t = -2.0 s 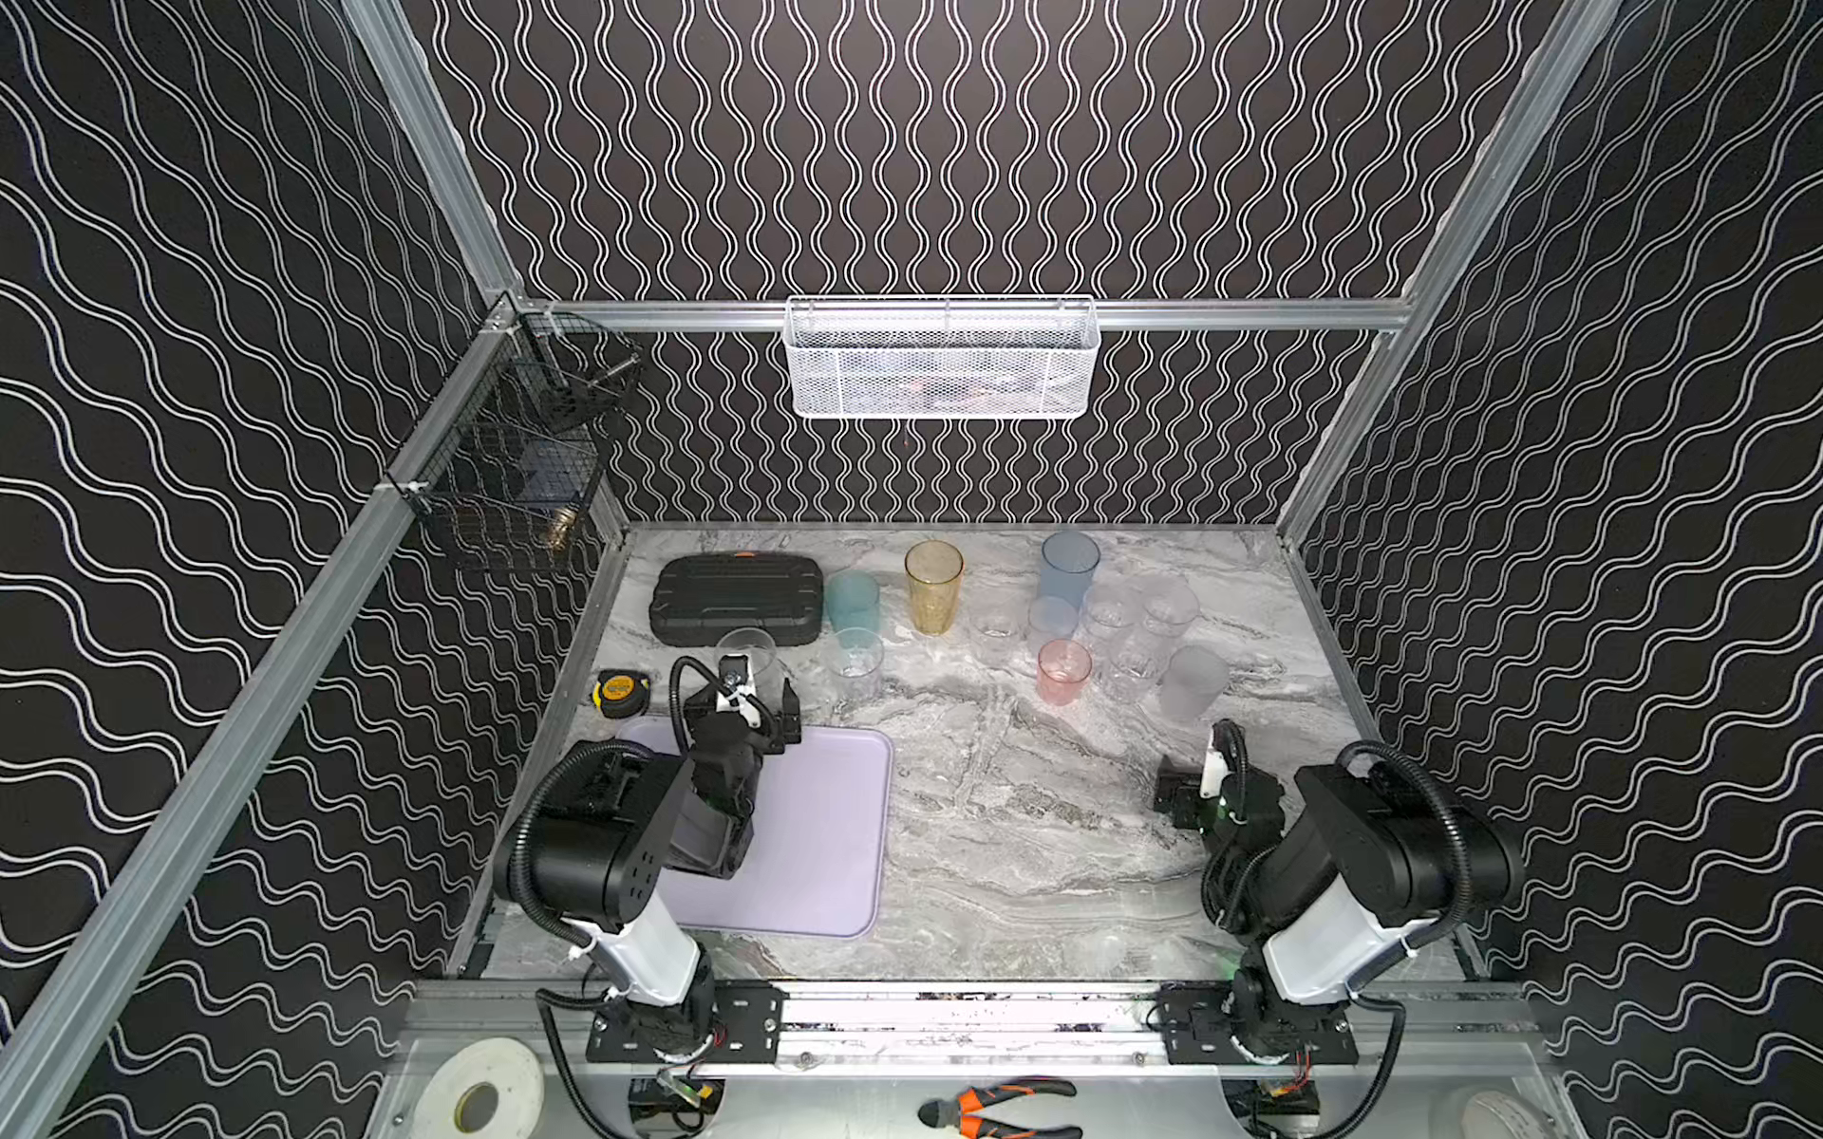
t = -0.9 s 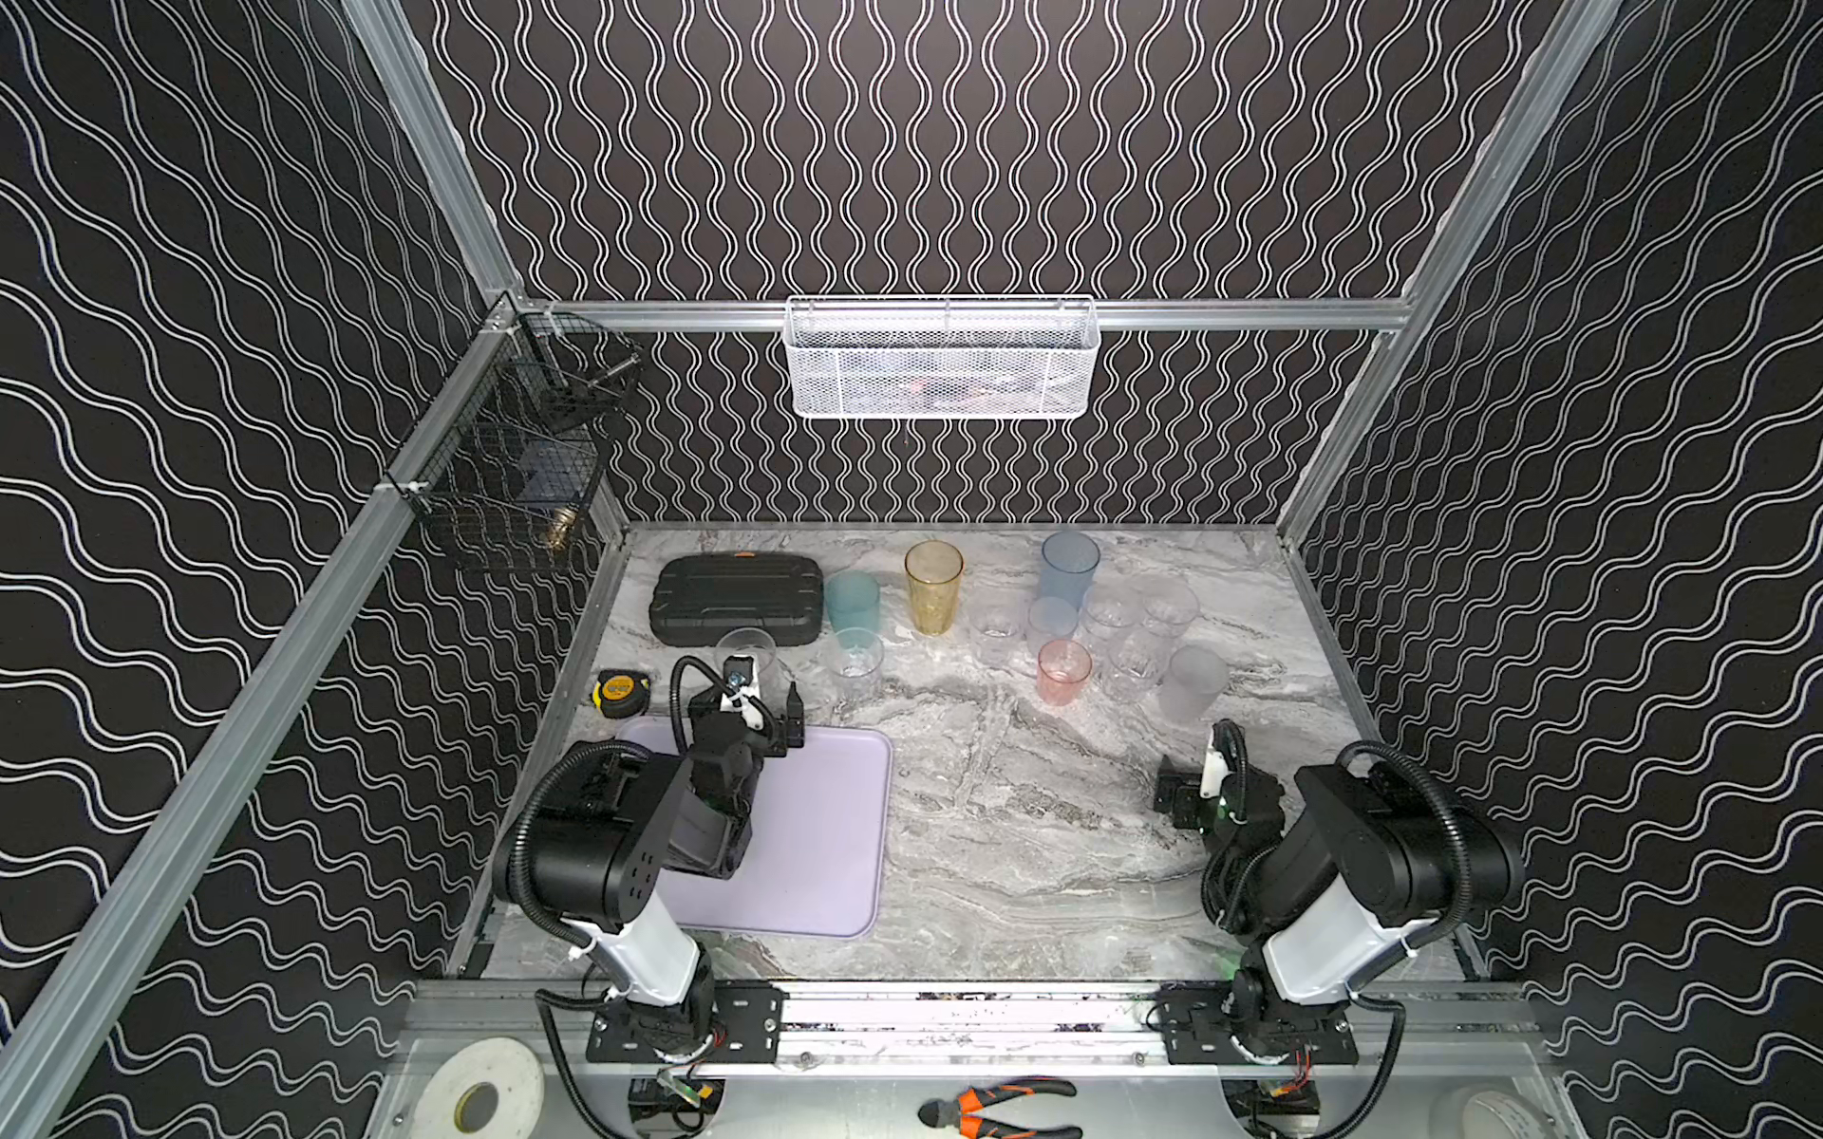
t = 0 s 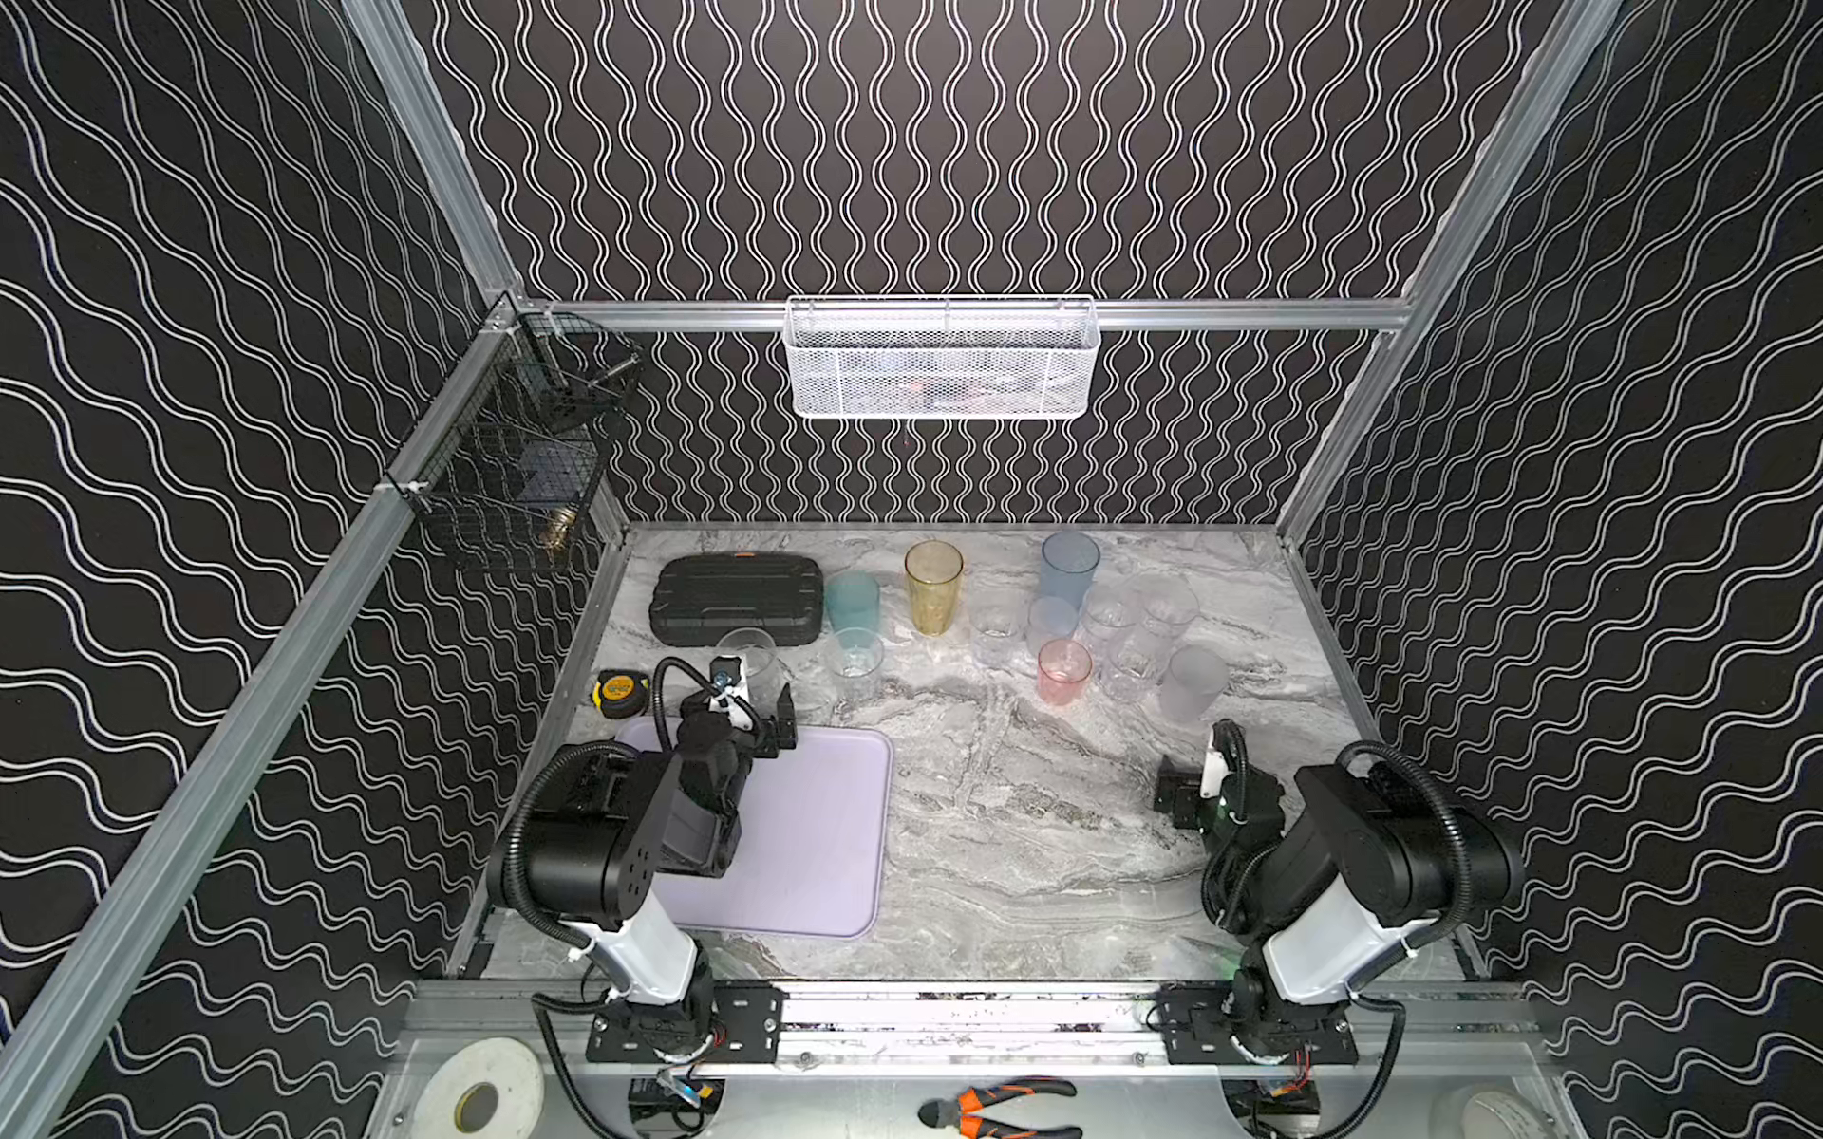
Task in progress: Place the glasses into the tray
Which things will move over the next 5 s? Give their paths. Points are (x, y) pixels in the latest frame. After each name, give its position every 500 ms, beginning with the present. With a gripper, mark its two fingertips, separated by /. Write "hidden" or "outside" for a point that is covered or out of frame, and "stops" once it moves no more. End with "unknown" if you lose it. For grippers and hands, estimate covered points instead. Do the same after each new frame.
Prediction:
lavender tray: (743, 826) (743, 826) (743, 826) (743, 826) (743, 826) (743, 826) (743, 826) (743, 826) (817, 826) (911, 826) (966, 814)
robot's left gripper: (721, 685)/(788, 688) (721, 685)/(788, 688) (725, 679)/(793, 683) (731, 660)/(803, 665) (725, 640)/(804, 636) (661, 667)/(740, 632) (736, 686)/(811, 674) (758, 670)/(819, 658) (785, 681)/(845, 675) (852, 703)/(912, 703) (831, 666)/(901, 672)
robot's right gripper: (1167, 761)/(1238, 766) (1167, 761)/(1238, 766) (1167, 728)/(1241, 734) (1147, 697)/(1222, 711) (1116, 718)/(1165, 735) (984, 804)/(1030, 800) (889, 814)/(932, 805) (865, 798)/(893, 791) (941, 794)/(951, 791) (1048, 779)/(1056, 777) (1092, 763)/(1109, 759)

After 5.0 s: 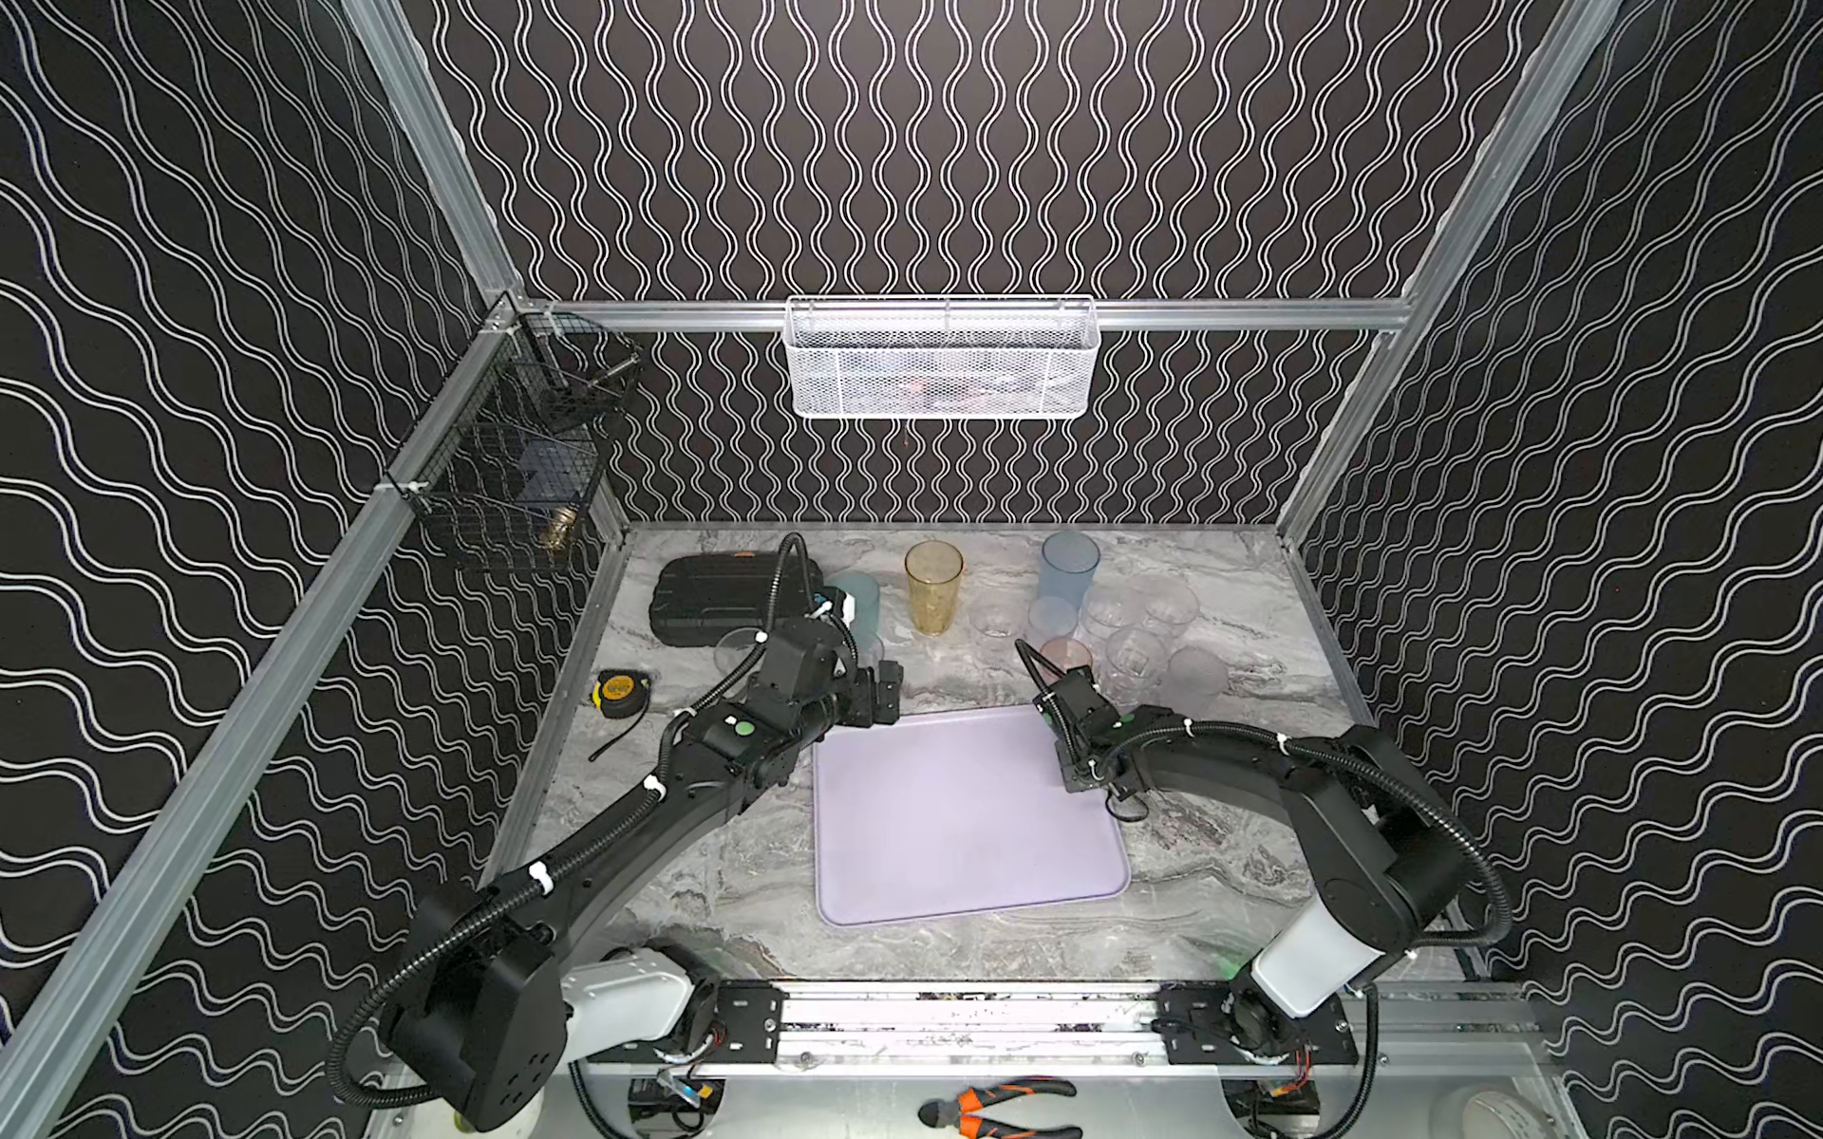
clear glass: (749, 666) hidden hidden (749, 666) (749, 666) (745, 660) (742, 636) (763, 658) (807, 718) (836, 745) (843, 749)
robot's left gripper: (831, 666)/(901, 672) (791, 620)/(854, 621) (858, 619)/(901, 620) (724, 637)/(759, 626) (705, 651)/(735, 639) (715, 662)/(728, 658) (716, 650)/(721, 649) (736, 638)/(741, 637) (782, 740)/(788, 740) (806, 735)/(812, 736) (814, 734)/(821, 735)
robot's right gripper: (1092, 763)/(1109, 759) (1054, 710)/(1083, 707) (1030, 721)/(1058, 720) (997, 738)/(1021, 738) (992, 746)/(1015, 745) (994, 752)/(1016, 751) (995, 753)/(1016, 752) (975, 758)/(995, 756) (964, 778)/(985, 774) (979, 794)/(999, 790) (985, 799)/(1006, 795)

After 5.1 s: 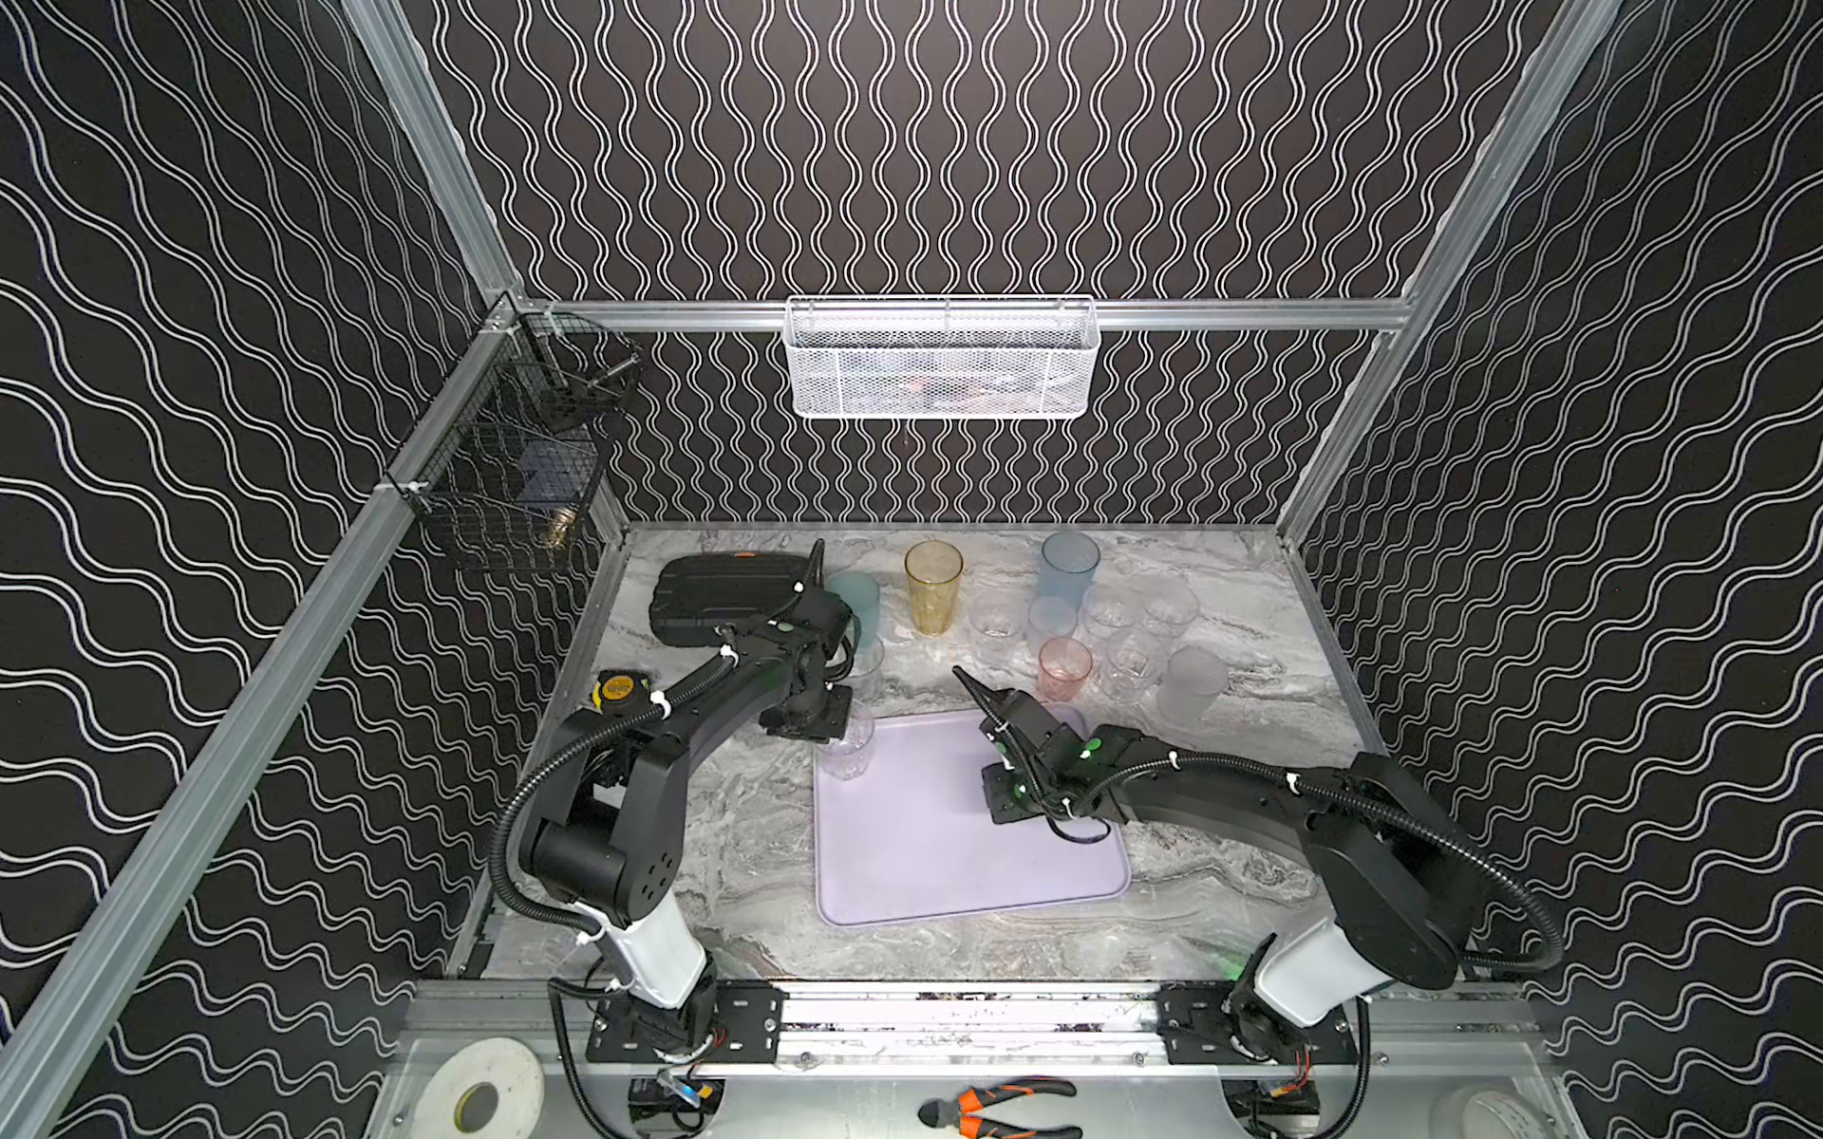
lavender tray: (966, 814) (966, 814) (974, 814) (998, 812) stops
clear glass: (843, 749) (843, 749) (849, 746) (873, 737) (877, 735) (877, 735) (877, 735) (877, 735) hidden hidden hidden
clear glass: (857, 663) (857, 663) (857, 663) (857, 663) (857, 663) (862, 656) (880, 636) (923, 638) hidden hidden hidden
robot's left gripper: (813, 731)/(825, 733) (808, 698)/(841, 702) (787, 667)/(828, 671) (776, 659)/(819, 654) (821, 655)/(851, 648) (836, 661)/(838, 661) (837, 622)/(842, 622) (897, 642)/(901, 642) (927, 669)/(932, 670) (933, 683)/(939, 684) (925, 668)/(954, 671)
robot's right gripper: (989, 796)/(1009, 791) (1047, 790)/(1070, 787) (1083, 787)/(1106, 786) (1101, 774)/(1127, 775) (1003, 764)/(1027, 762) (995, 767)/(1019, 765) (979, 715)/(1001, 713) (951, 675)/(982, 669) (970, 681)/(994, 678) (988, 683)/(989, 683) (997, 700)/(1001, 699)

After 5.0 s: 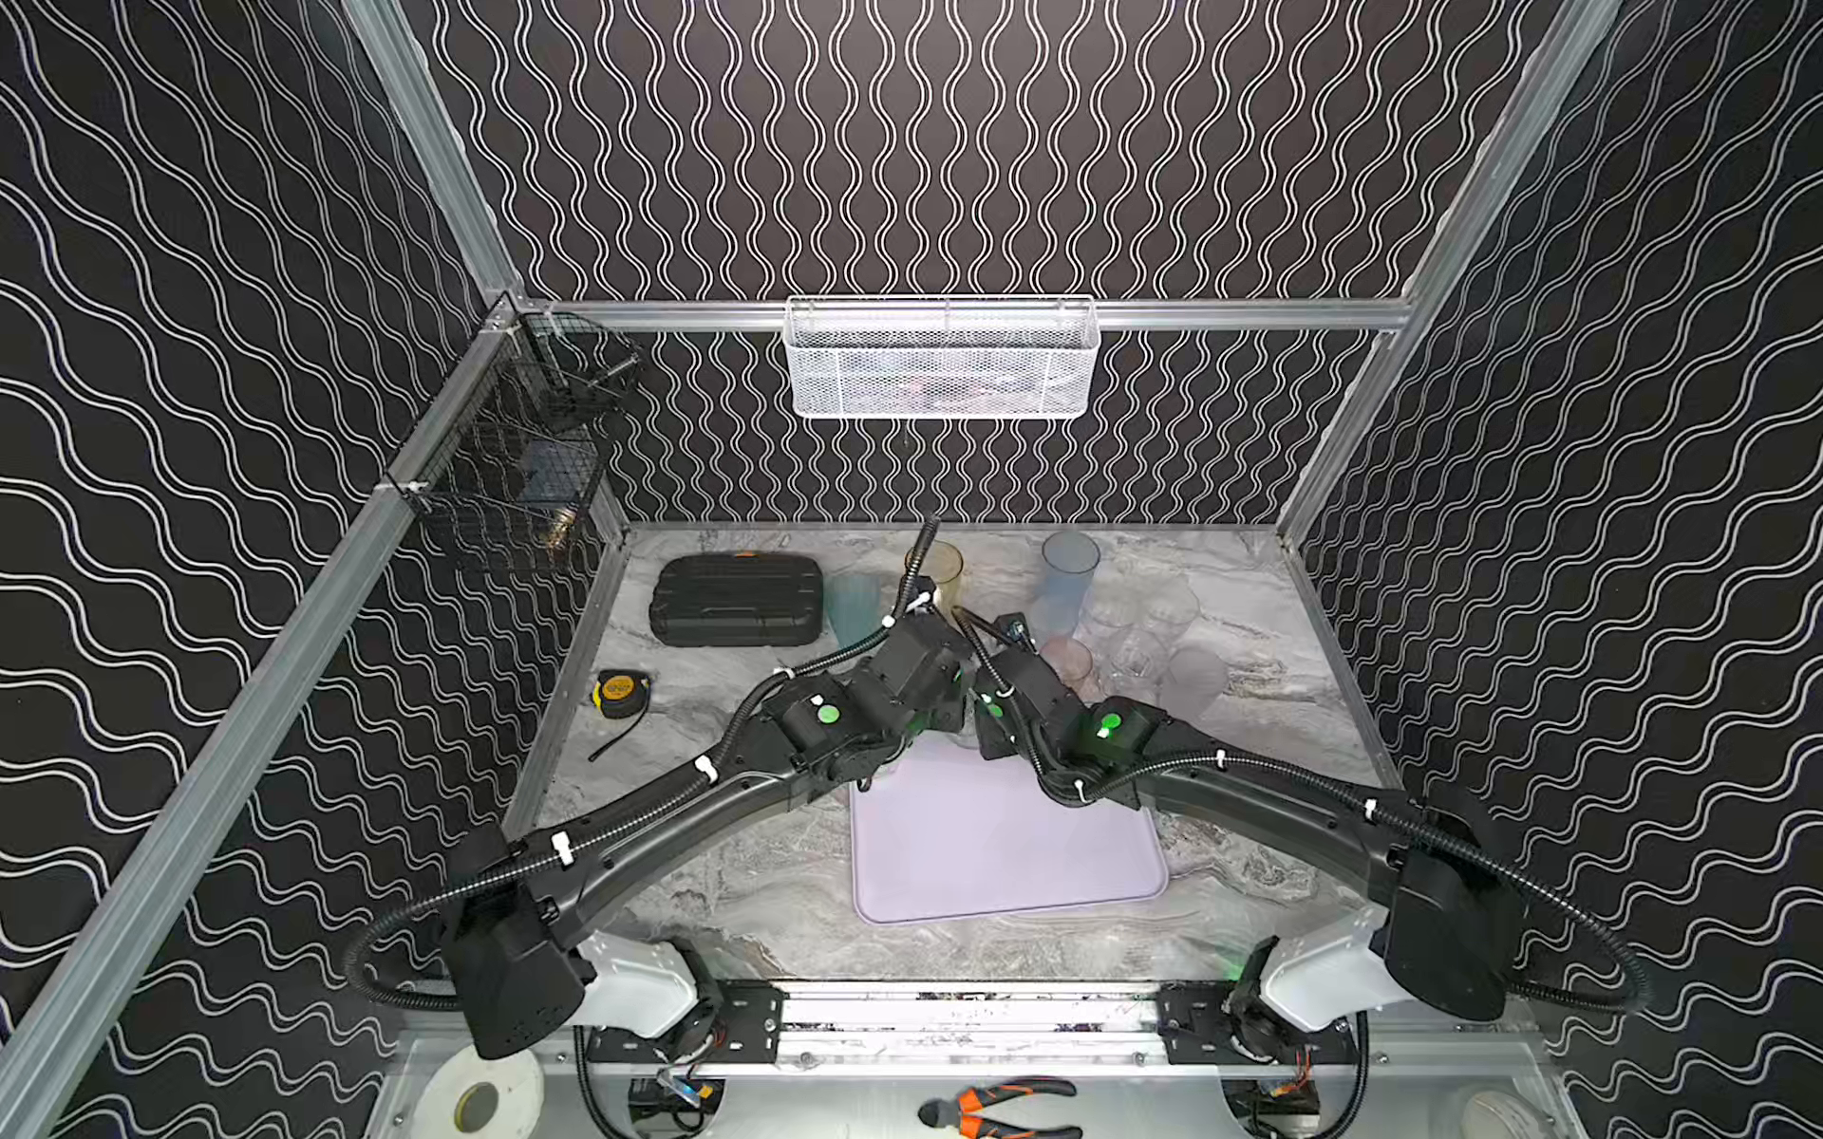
clear glass: hidden (968, 695) (956, 715) (944, 734) (938, 745) (940, 741) (942, 738) stops
robot's left gripper: (925, 668)/(954, 671) (850, 651)/(907, 662) (765, 664)/(814, 663) (776, 674)/(823, 675) (778, 675)/(825, 677) (779, 673)/(825, 675) (779, 673)/(825, 675) (780, 674)/(826, 677) (772, 637)/(823, 638) (894, 650)/(943, 669) (907, 660)/(953, 683)
robot's right gripper: (997, 700)/(1001, 699) (996, 683)/(1000, 682) (982, 722)/(986, 721) (968, 734)/(972, 732) (963, 726)/(966, 724) (966, 720)/(969, 719) (966, 719)/(970, 717) (963, 716)/(980, 708) (1006, 658)/(1033, 651) (1011, 612)/(1036, 611) (1004, 617)/(1027, 614)

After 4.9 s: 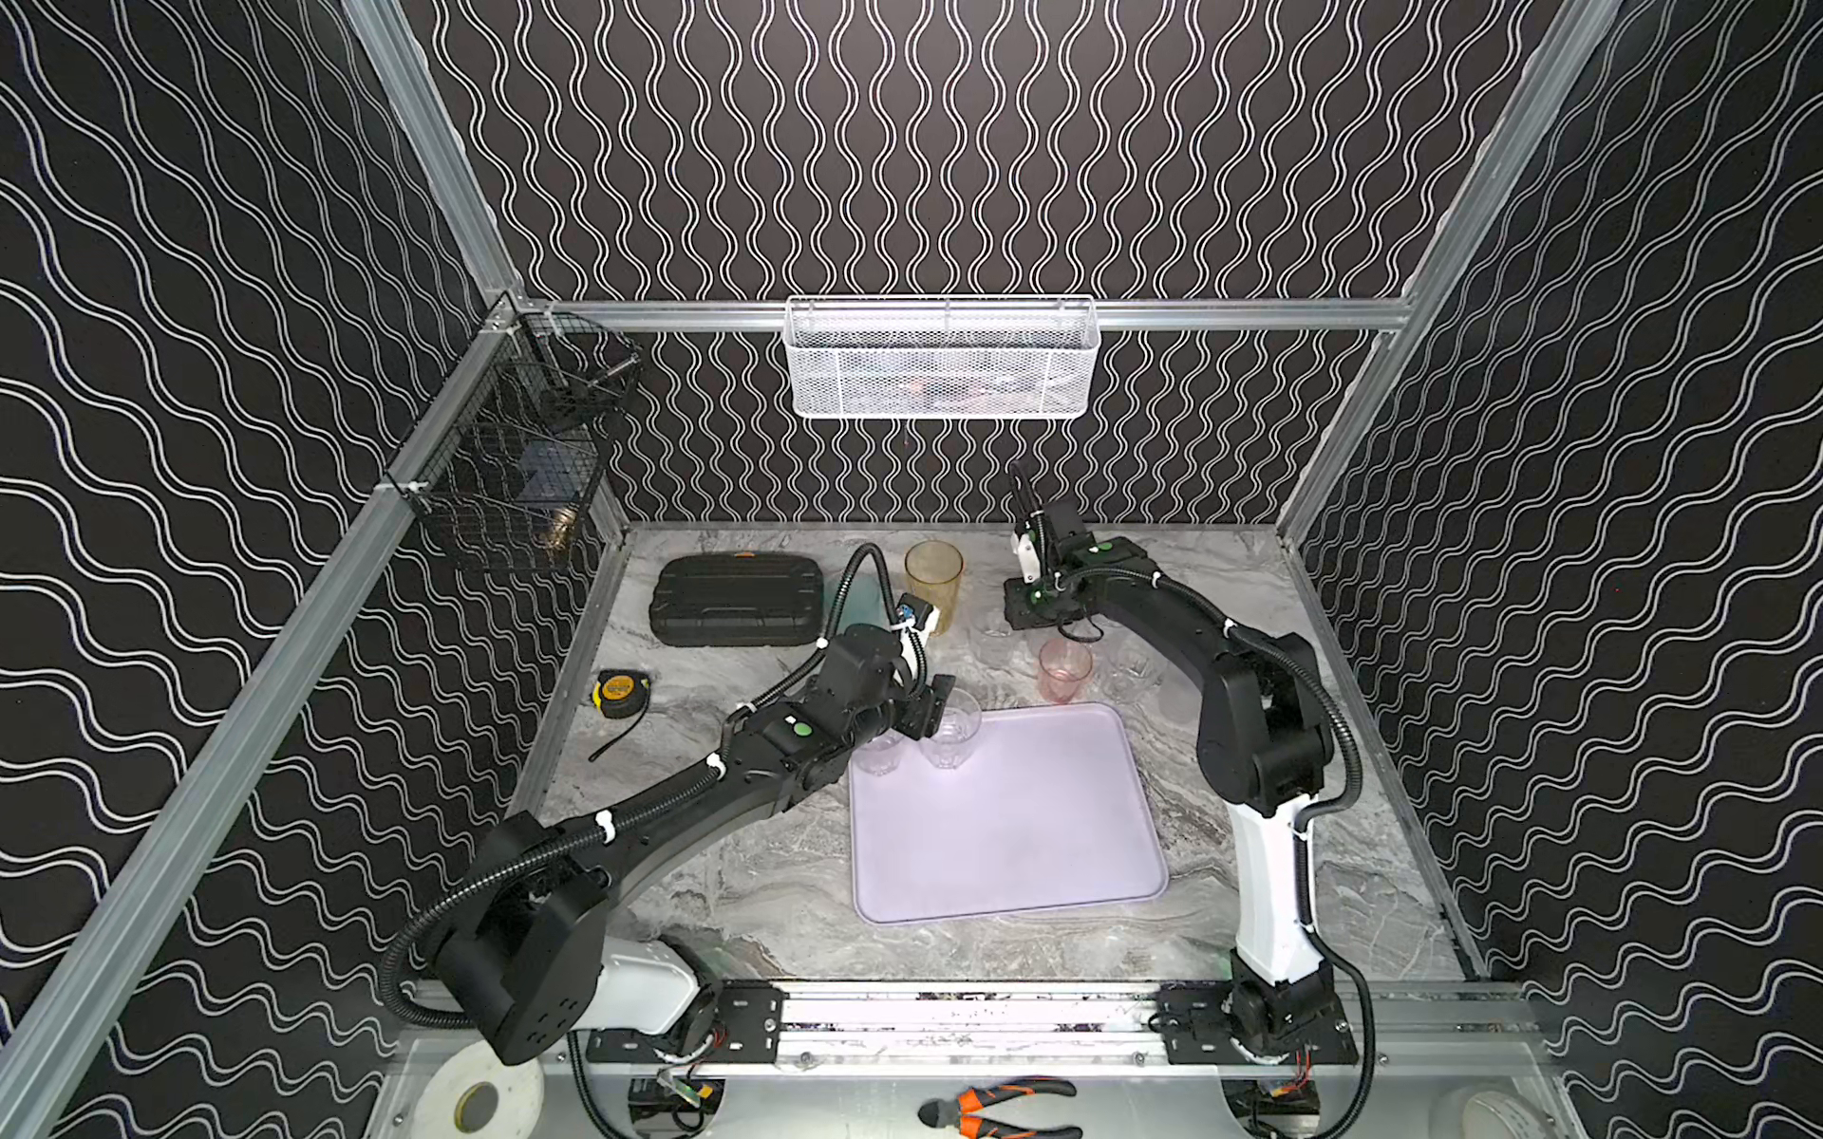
clear glass: (994, 629) (994, 629) (992, 631) (987, 634) (987, 631) (992, 637) (1013, 691) (1033, 745) (1036, 772) (1022, 757) (1014, 742)
robot's left gripper: (907, 659)/(953, 681) (907, 660)/(953, 683) (904, 659)/(950, 683) (901, 659)/(947, 683) (900, 659)/(947, 683) (893, 656)/(941, 679) (872, 622)/(924, 640) (847, 644)/(901, 663) (873, 699)/(919, 718) stops
robot's right gripper: (1005, 615)/(1029, 613) (1001, 615)/(1021, 613) (994, 589)/(1019, 584) (991, 610)/(1015, 603) (1004, 603)/(1009, 601) (1009, 593)/(1011, 592) (1027, 570)/(1029, 569) (1075, 662)/(1077, 661) (1067, 746)/(1070, 745) (1050, 738)/(1052, 738) (1052, 718)/(1054, 718)

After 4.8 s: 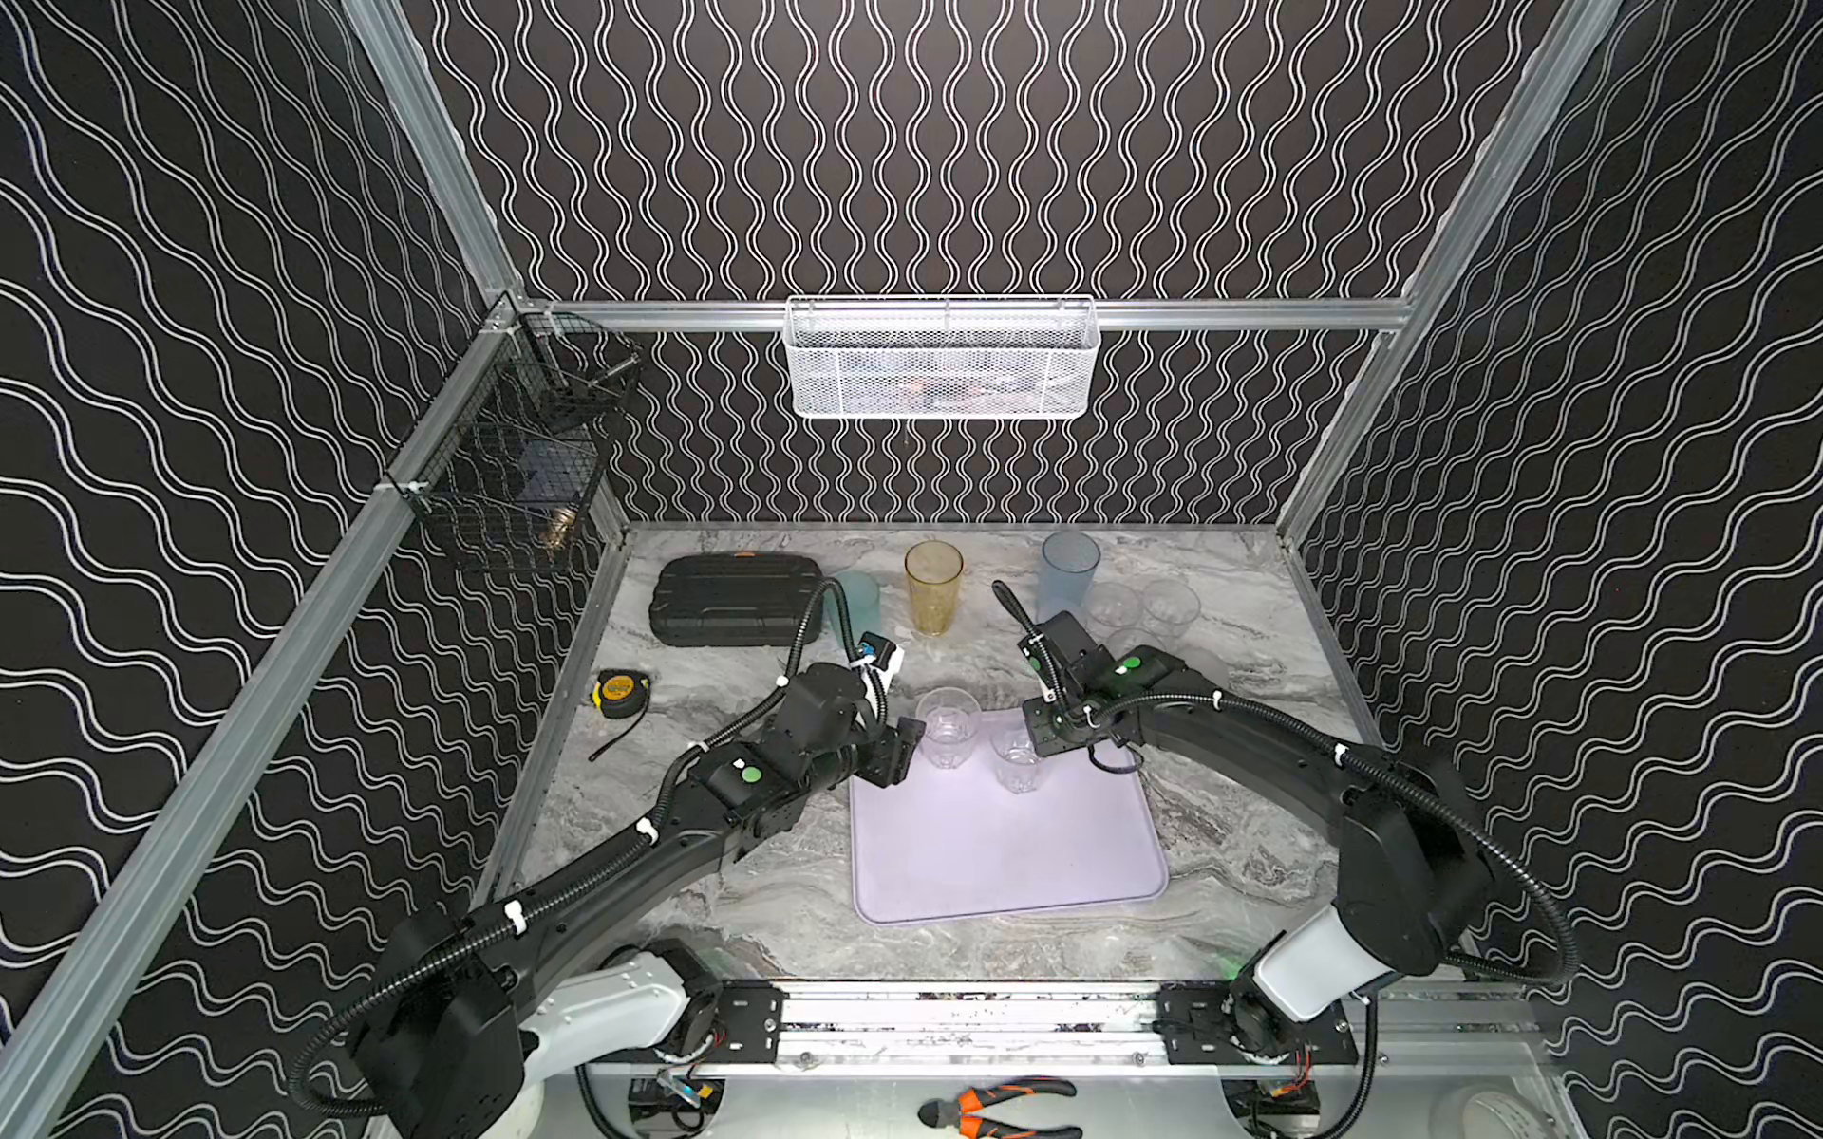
clear glass: hidden hidden hidden hidden (1128, 663) (1128, 663) (1128, 663) (1128, 663) (1129, 649) (1129, 625) (1085, 655)
robot's left gripper: (879, 709)/(924, 729) (880, 712)/(925, 732) (881, 713)/(926, 733) (884, 695)/(930, 714) (935, 661)/(982, 685) (1007, 677)/(1051, 710) (998, 682)/(1042, 717) (997, 681)/(1040, 716) (994, 678)/(1039, 714) (986, 666)/(1032, 703) (934, 648)/(986, 684)
robot's right gripper: (1050, 728)/(1053, 728) (1044, 712)/(1046, 712) (1043, 702)/(1045, 701) (1034, 693)/(1056, 690) (1129, 636)/(1158, 641) (1129, 625)/(1159, 629) (1134, 638)/(1165, 641) (1138, 651)/(1157, 652) (1151, 640)/(1155, 641) (1161, 602)/(1165, 602) (1124, 641)/(1127, 641)

